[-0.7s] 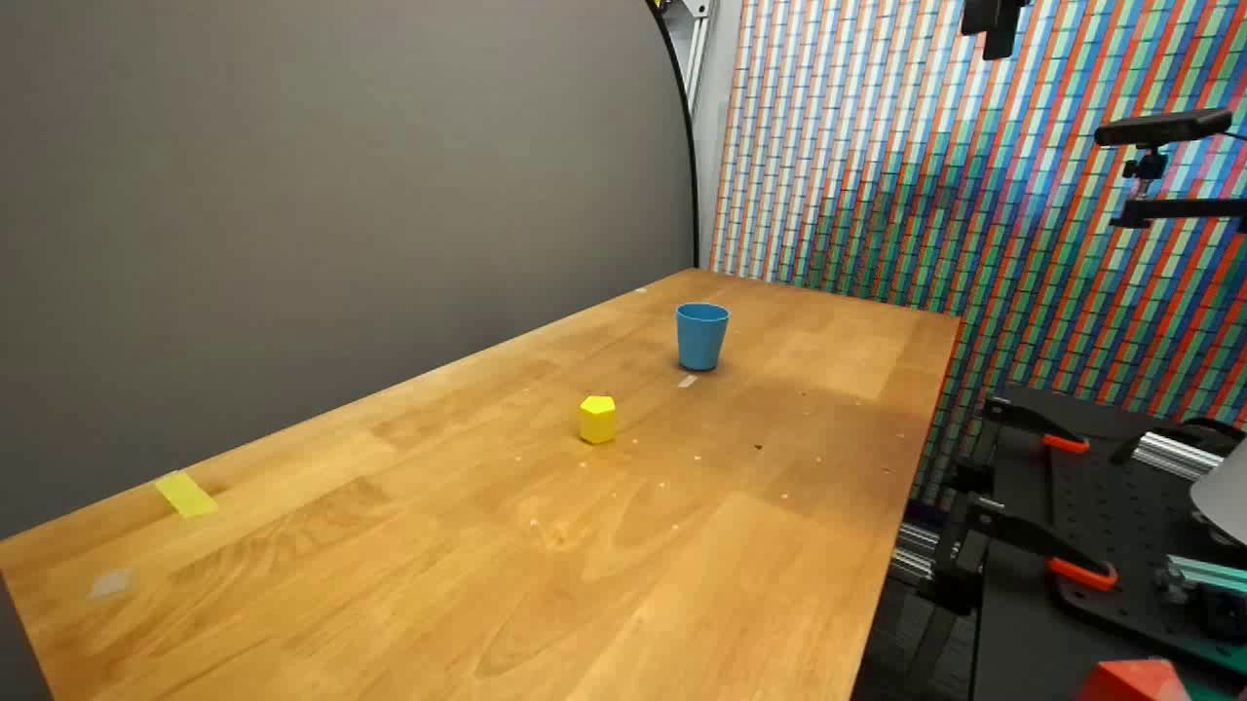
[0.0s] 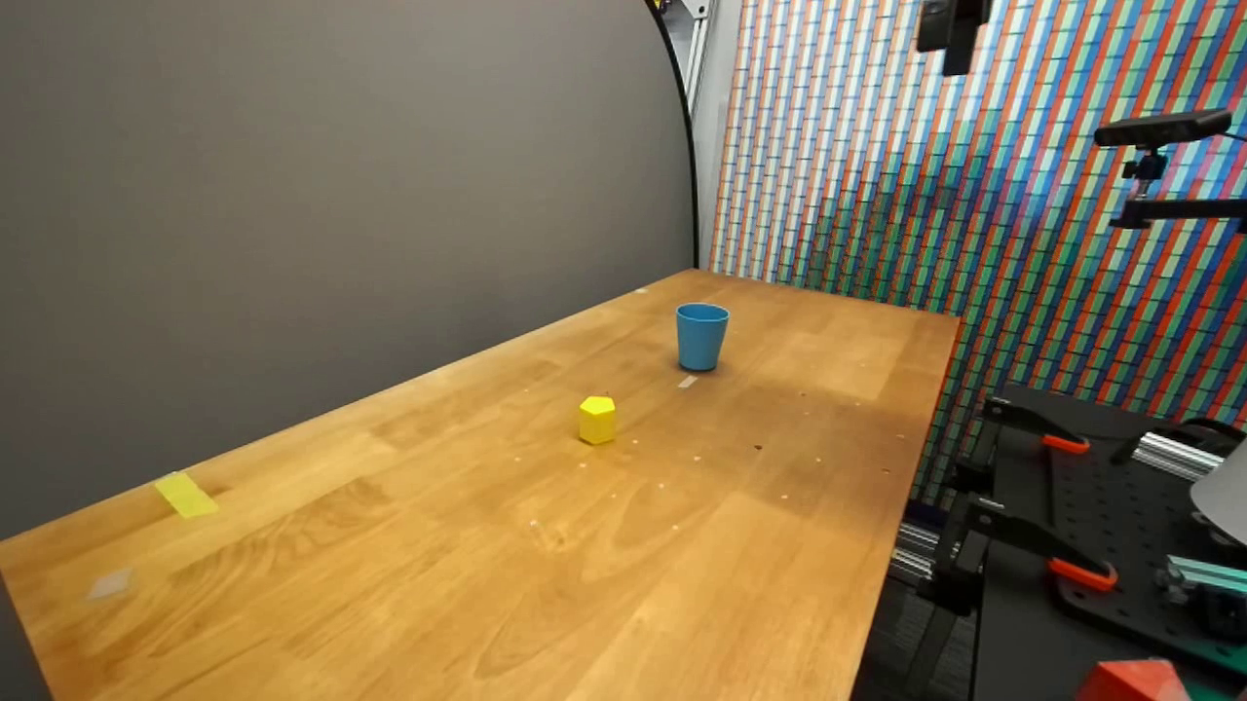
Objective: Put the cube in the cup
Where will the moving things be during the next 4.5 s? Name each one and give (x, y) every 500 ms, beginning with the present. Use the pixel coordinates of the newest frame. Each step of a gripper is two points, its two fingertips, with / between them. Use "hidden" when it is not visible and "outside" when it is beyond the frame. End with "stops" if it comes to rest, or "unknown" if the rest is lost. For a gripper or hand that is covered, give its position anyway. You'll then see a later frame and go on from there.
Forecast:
yellow block: (596, 419) (596, 419) (596, 419) (596, 419) (602, 418) (615, 375) (646, 286) (683, 272) hidden hidden
gripper: (953, 75)/(930, 54) (787, 201)/(758, 199) (664, 307)/(625, 329) (625, 364)/(585, 395) (617, 404)/(586, 430) (629, 387)/(607, 401) (663, 276)/(638, 284) (708, 264)/(683, 271) (720, 292)/(690, 299) (720, 252)/(664, 260)

